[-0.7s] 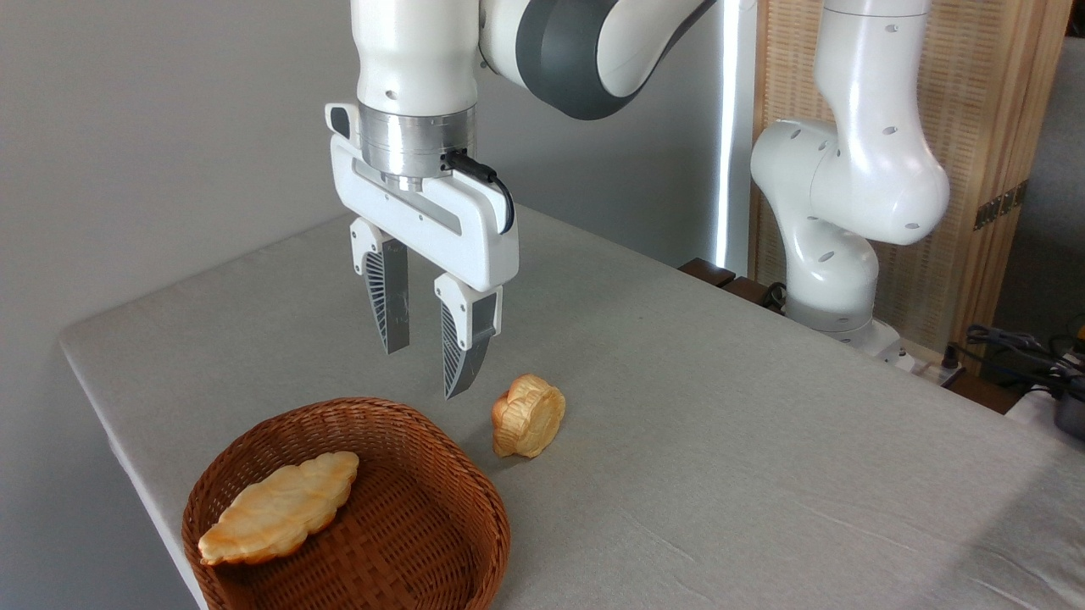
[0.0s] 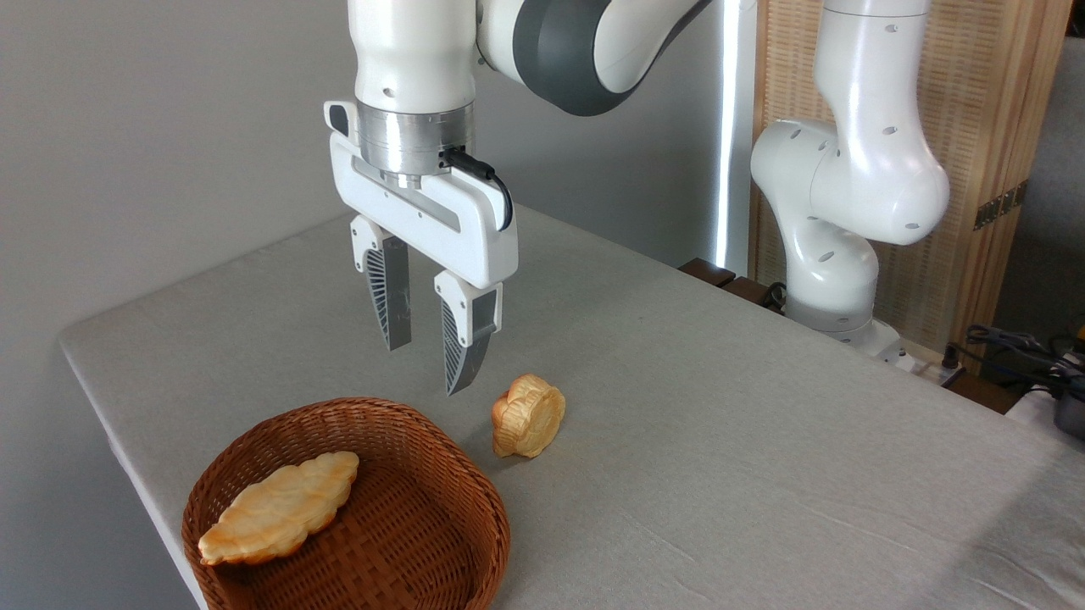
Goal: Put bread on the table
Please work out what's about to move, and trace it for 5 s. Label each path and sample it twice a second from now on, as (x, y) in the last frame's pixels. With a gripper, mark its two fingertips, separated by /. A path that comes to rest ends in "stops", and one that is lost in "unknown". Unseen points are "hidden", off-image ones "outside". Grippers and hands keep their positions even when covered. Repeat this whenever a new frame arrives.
robot gripper: (398, 347)/(456, 393) (398, 348)/(455, 394) (397, 349)/(455, 395) (368, 364)/(428, 411) (332, 382)/(395, 432) (290, 407)/(358, 458) (242, 449)/(320, 497) (230, 478)/(308, 525) (225, 493)/(303, 541) (232, 490)/(309, 538) (237, 488)/(313, 536)

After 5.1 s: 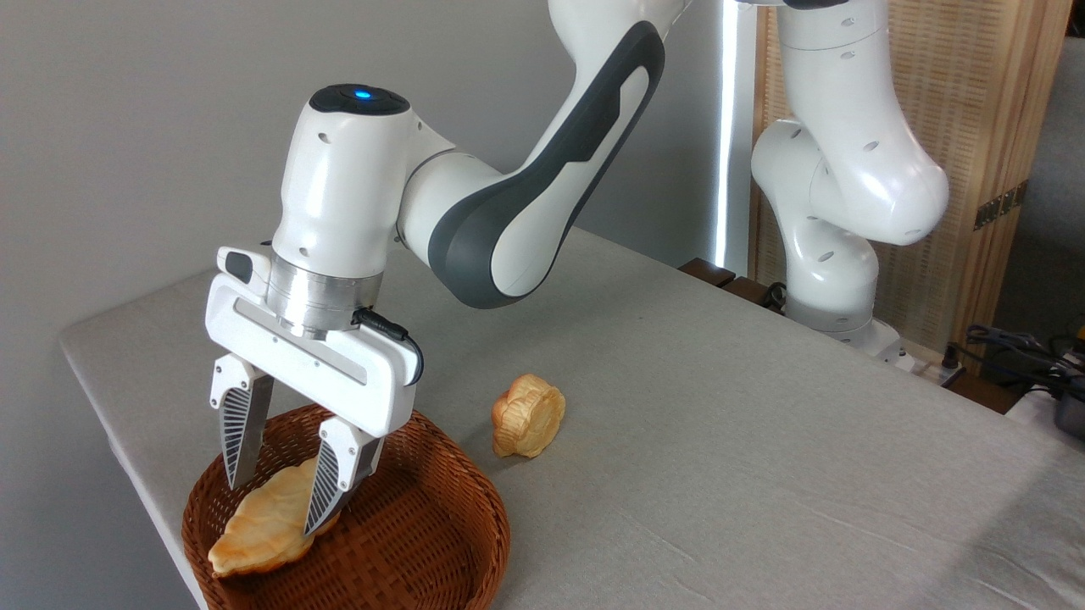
long braided bread: (278, 517) (278, 516) (278, 515) (289, 495) (315, 444) (342, 393) (388, 344) (445, 323) (467, 341) (480, 362) (478, 373)
robot gripper: (237, 488)/(314, 535) (243, 491)/(317, 539) (249, 495)/(320, 542) (265, 475)/(331, 520) (296, 421)/(352, 462) (327, 368)/(374, 403) (375, 320)/(414, 350) (432, 305)/(467, 332) (454, 325)/(490, 351) (453, 330)/(496, 361) (413, 322)/(459, 360)

